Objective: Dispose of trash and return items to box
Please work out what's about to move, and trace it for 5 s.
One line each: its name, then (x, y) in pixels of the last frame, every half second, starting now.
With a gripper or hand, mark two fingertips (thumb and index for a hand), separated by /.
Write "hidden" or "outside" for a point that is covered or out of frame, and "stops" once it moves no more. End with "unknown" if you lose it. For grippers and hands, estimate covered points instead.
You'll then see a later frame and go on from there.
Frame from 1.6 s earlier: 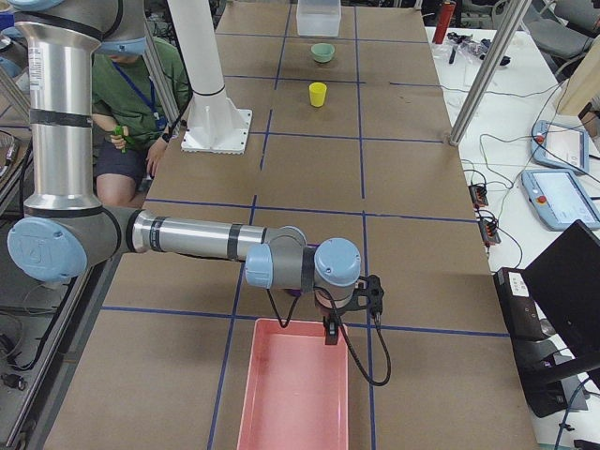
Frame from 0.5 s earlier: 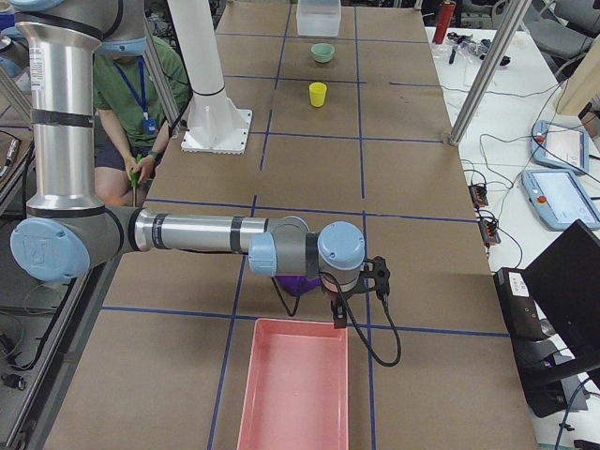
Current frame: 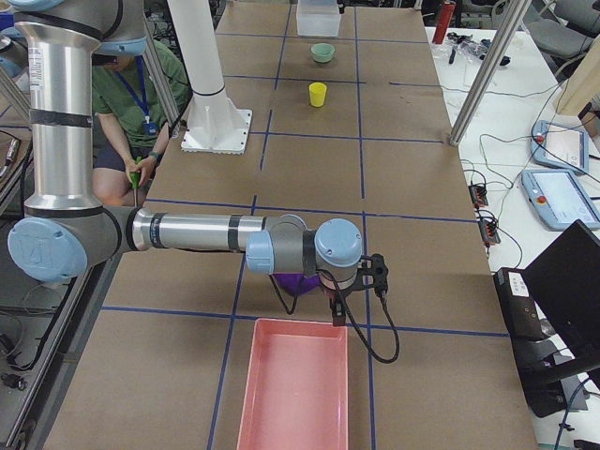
purple cloth: (300, 269) (300, 269) (300, 269) (300, 269) (300, 269) (300, 269) (300, 269) (300, 269) (300, 269) (302, 262) (304, 254)
yellow cup: (318, 94) (318, 94) (318, 94) (317, 94) (314, 95) (326, 76) (340, 56) (351, 36) (362, 17) hidden hidden
hand on the right: (132, 169)/(140, 184) (130, 167)/(138, 181) (128, 166)/(136, 178) (127, 166)/(134, 177) (130, 169)/(136, 181) (133, 172)/(137, 184) (135, 174)/(139, 187) (137, 175)/(140, 188) stops
robot's left gripper: (342, 15)/(341, 20) (327, 53)/(328, 59) (320, 78)/(322, 85) (315, 87)/(316, 95) (313, 94)/(313, 95) (325, 78)/(325, 79) (338, 56)/(338, 56) (354, 30)/(354, 31) (362, 15)/(362, 15) outside outside
robot's right gripper: (336, 284)/(338, 318) (337, 278)/(340, 312) (338, 276)/(341, 311) (339, 276)/(341, 310) (341, 270)/(343, 304) (342, 247)/(342, 278) (333, 237)/(332, 263) (313, 244)/(311, 269) (307, 252)/(306, 276) (306, 262)/(304, 281) (307, 266)/(306, 267)

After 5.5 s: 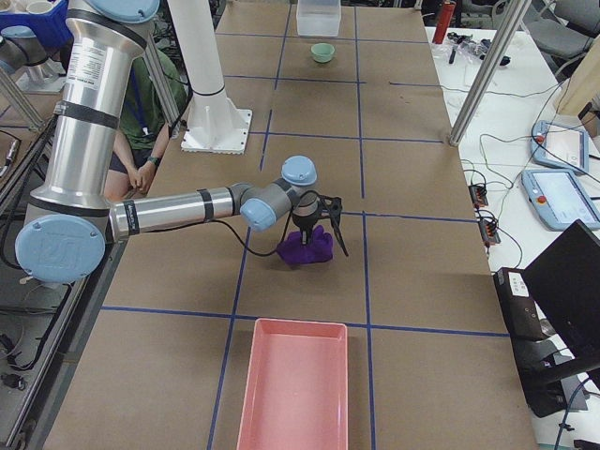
purple cloth: (306, 247) (306, 222) (306, 197) (307, 189) (309, 194) (308, 198) (307, 202) (300, 237) (294, 273) (287, 309) (284, 314)
yellow cup: hidden hidden (327, 1) (325, 6) (322, 14) (322, 18) stops
robot's left gripper: outside outside outside (324, 8)/(324, 8) (321, 18)/(321, 18) (321, 21)/(320, 22) (323, 12)/(320, 18) outside/(329, 2) (340, 2)/(337, 9) (331, 35)/(330, 40) (326, 51)/(325, 55)
robot's right gripper: (310, 242)/(309, 242) (311, 202)/(311, 203) (309, 179)/(309, 180) (311, 171)/(311, 172) (312, 178)/(312, 178) (310, 183)/(310, 184) (310, 186)/(310, 187) (310, 207)/(310, 208) (302, 252)/(302, 253) (293, 297)/(293, 298) (288, 305)/(288, 307)

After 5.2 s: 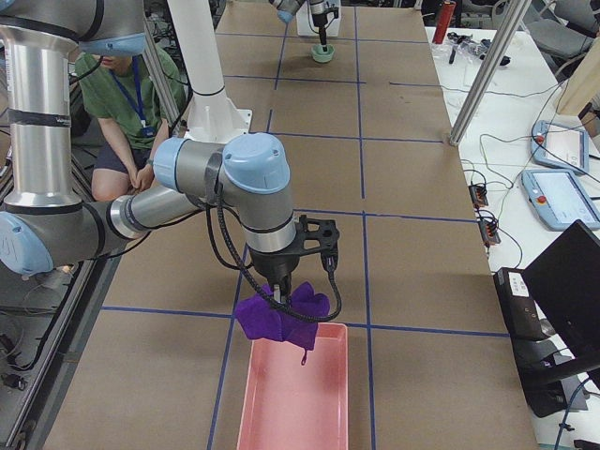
purple cloth: (282, 316) (285, 345) (287, 374) (289, 395) stops
pale green bowl: (322, 53) (321, 51) (320, 50) (320, 49) hidden hidden hidden hidden hidden hidden (319, 8)
hand on the left: (139, 179)/(135, 188) (138, 178)/(135, 188) (138, 178)/(134, 188) (138, 177)/(134, 187) (137, 176)/(133, 187) (137, 176)/(132, 186) (121, 136)/(116, 139) (98, 81)/(94, 74) (110, 119)/(105, 119) (122, 157)/(117, 164) (130, 177)/(126, 188)
robot's left gripper: (325, 53)/(325, 57) (324, 55)/(324, 55) (321, 53)/(321, 53) (320, 48)/(320, 48) (330, 28)/(330, 28) outside/(343, 0) outside outside outside outside outside
robot's right gripper: (287, 306)/(287, 307) (280, 315)/(280, 316) (287, 347)/(286, 357) (301, 324)/(297, 363) (315, 292)/(311, 332) (321, 270)/(319, 307) (324, 272)/(325, 306) (331, 288)/(335, 322) (331, 283)/(336, 317) (332, 280)/(337, 314) (333, 275)/(339, 309)

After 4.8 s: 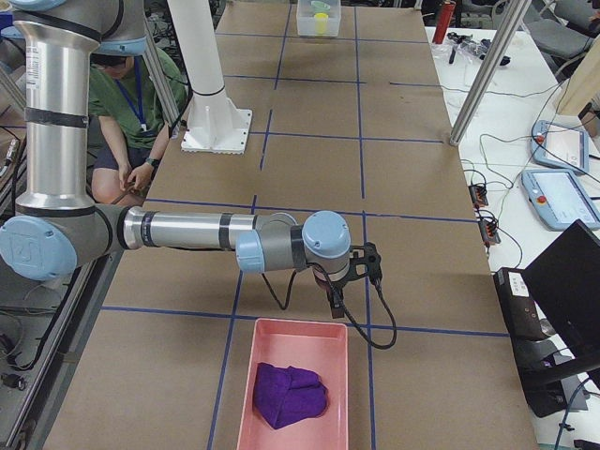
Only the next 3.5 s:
robot's right gripper: (333, 277)/(338, 311) (334, 274)/(340, 307) (327, 275)/(333, 308) (323, 277)/(328, 310) (319, 280)/(323, 313) (315, 281)/(317, 315) stops

